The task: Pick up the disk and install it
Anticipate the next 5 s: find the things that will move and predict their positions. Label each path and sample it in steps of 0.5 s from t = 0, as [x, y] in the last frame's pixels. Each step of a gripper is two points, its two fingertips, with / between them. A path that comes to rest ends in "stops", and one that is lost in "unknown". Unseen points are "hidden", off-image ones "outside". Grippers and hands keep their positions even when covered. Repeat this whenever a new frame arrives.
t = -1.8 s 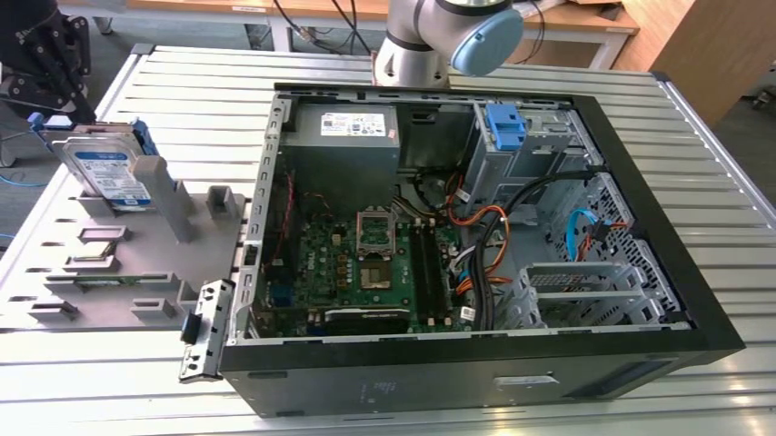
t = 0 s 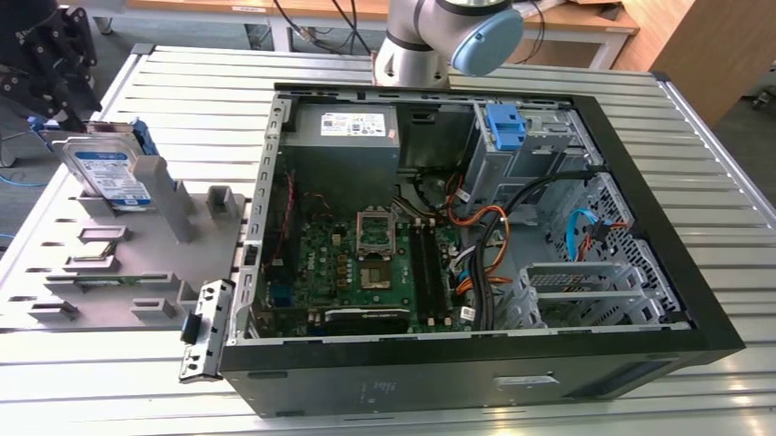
gripper: [93, 117]/[79, 136] [96, 111]/[74, 141] [96, 108]/[72, 142] [94, 109]/[73, 143] [94, 112]/[75, 146] [95, 115]/[78, 150] [98, 120]/[81, 154] [100, 124]/[84, 158] [100, 126]/[84, 160] stops

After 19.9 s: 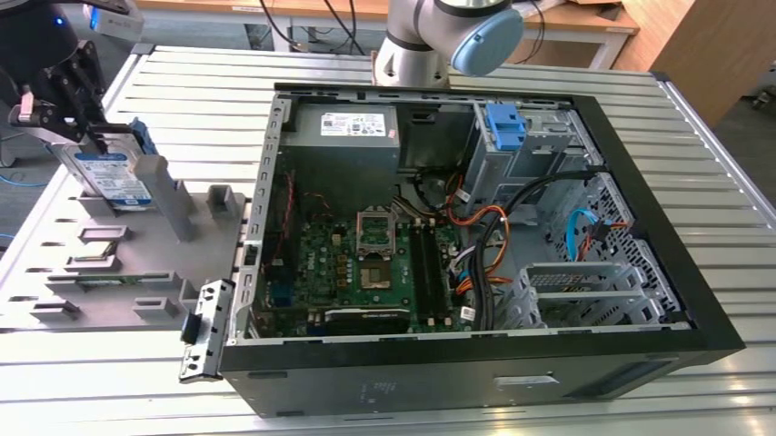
hard disk in blue caddy: [110, 166] [110, 166] [109, 164] [107, 160] [107, 160] [107, 160] [107, 160] [106, 158] [103, 154] [99, 147] [94, 140]
gripper: [105, 142]/[98, 158] [105, 142]/[98, 158] [103, 140]/[96, 155] [100, 135]/[93, 151] [100, 135]/[93, 150] [100, 135]/[93, 150] [100, 135]/[93, 150] [100, 134]/[92, 150] [97, 129]/[89, 145] [91, 121]/[83, 137] [85, 111]/[77, 127]

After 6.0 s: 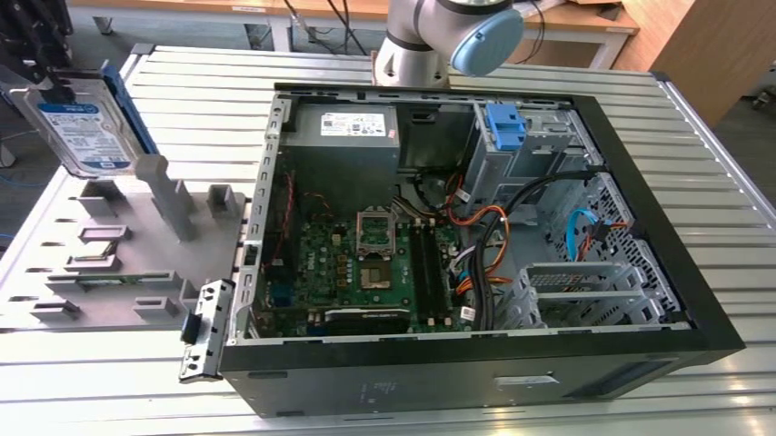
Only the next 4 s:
hard disk in blue caddy: [84, 125] [79, 116] [75, 108] [70, 99] [65, 91] [64, 88] [62, 85] [58, 78] [55, 73]
gripper: [72, 90]/[62, 106] [66, 81]/[56, 97] [60, 72]/[50, 88] [55, 63]/[44, 79] [49, 54]/[38, 70] [45, 48]/[34, 64] [44, 47]/[33, 63] [38, 38]/[27, 54] [30, 25]/[18, 41]

